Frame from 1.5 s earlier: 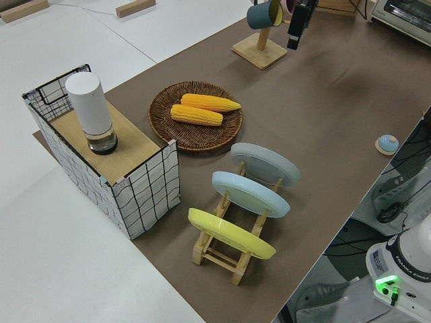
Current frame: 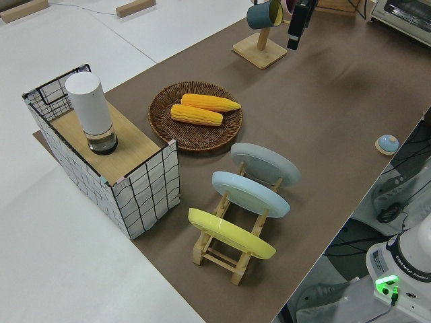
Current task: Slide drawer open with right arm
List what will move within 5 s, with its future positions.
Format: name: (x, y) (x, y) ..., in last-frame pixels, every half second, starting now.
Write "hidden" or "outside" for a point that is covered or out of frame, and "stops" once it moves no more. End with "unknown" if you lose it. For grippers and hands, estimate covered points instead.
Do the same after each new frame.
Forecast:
wooden drawer: hidden hidden hidden hidden (335, 3) (336, 3) (339, 3) (342, 3) (347, 3) stops

